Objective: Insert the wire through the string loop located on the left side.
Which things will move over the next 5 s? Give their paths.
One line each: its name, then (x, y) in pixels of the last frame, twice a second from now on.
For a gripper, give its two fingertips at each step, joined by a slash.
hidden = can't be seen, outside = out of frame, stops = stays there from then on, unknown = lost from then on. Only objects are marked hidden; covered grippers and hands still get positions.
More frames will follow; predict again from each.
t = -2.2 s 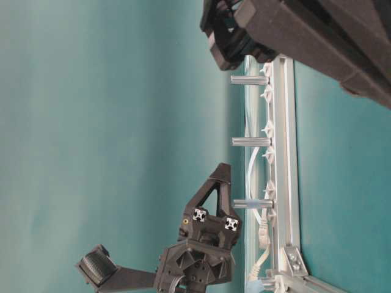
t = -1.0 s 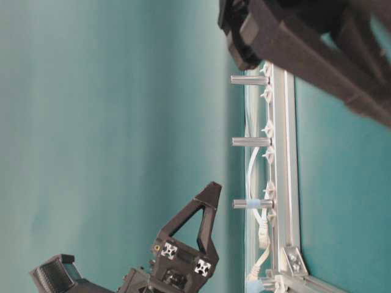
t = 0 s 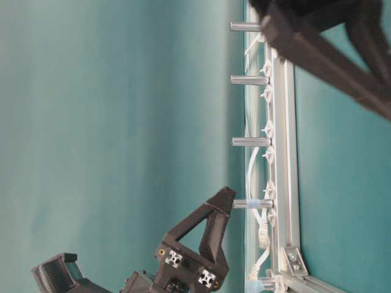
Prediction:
left gripper: (232, 190)/(229, 188) (235, 192)/(232, 190) (238, 195)/(235, 193) (241, 197)/(238, 195) (243, 197)/(240, 195) (245, 197)/(242, 195) (247, 198)/(244, 196) (247, 198)/(244, 196) (249, 198)/(246, 196) (249, 199)/(245, 197) (248, 201)/(245, 199)
right gripper: (390, 125)/(390, 126) (390, 113)/(390, 114) (390, 113)/(390, 114) (390, 113)/(390, 114) (390, 116)/(390, 117) (390, 131)/(390, 132) (390, 134)/(390, 135) (390, 131)/(390, 132) (390, 132)/(390, 133) (390, 121)/(390, 121) (390, 110)/(390, 111)

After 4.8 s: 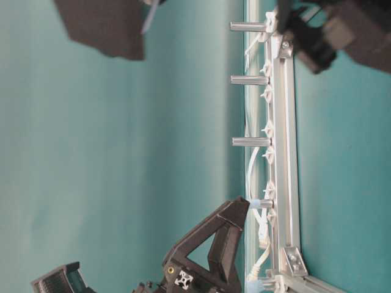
black USB cable: hidden hidden hidden (389, 194) (383, 161) (379, 152) (378, 151) (383, 183) (385, 196) (386, 204) (386, 220)
left gripper: (247, 200)/(243, 198) (250, 203)/(247, 201) (254, 207)/(250, 204) (261, 211)/(256, 209) (268, 217)/(263, 214) (271, 220)/(266, 217) (262, 246)/(248, 239) outside outside outside outside
right gripper: (390, 104)/(390, 104) (390, 119)/(390, 120) (390, 135)/(390, 136) (390, 152)/(390, 153) (387, 159)/(384, 160) (384, 160)/(379, 161) (382, 161)/(378, 162) (387, 187)/(383, 187) (390, 194)/(386, 195) (390, 208)/(387, 209) (390, 244)/(386, 245)

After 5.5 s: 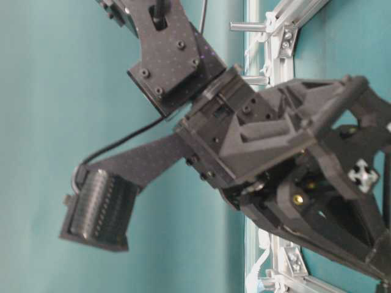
black USB cable: (387, 235) (389, 236) (389, 250) (389, 250) (389, 250) (389, 250) (389, 250) (389, 250) hidden hidden hidden
right gripper: (390, 280)/(386, 281) (390, 292)/(388, 292) stops

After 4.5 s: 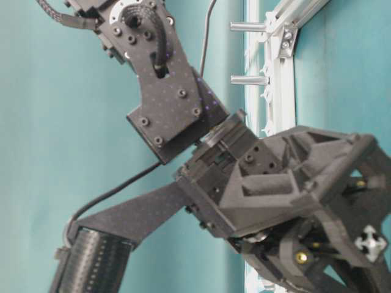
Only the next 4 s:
right gripper: (390, 292)/(387, 292) (390, 292)/(388, 292) (390, 292)/(380, 292) (390, 292)/(385, 289) (390, 292)/(390, 286) (390, 292)/(390, 286) (390, 292)/(390, 286) (366, 292)/(348, 290) (345, 292)/(312, 292)

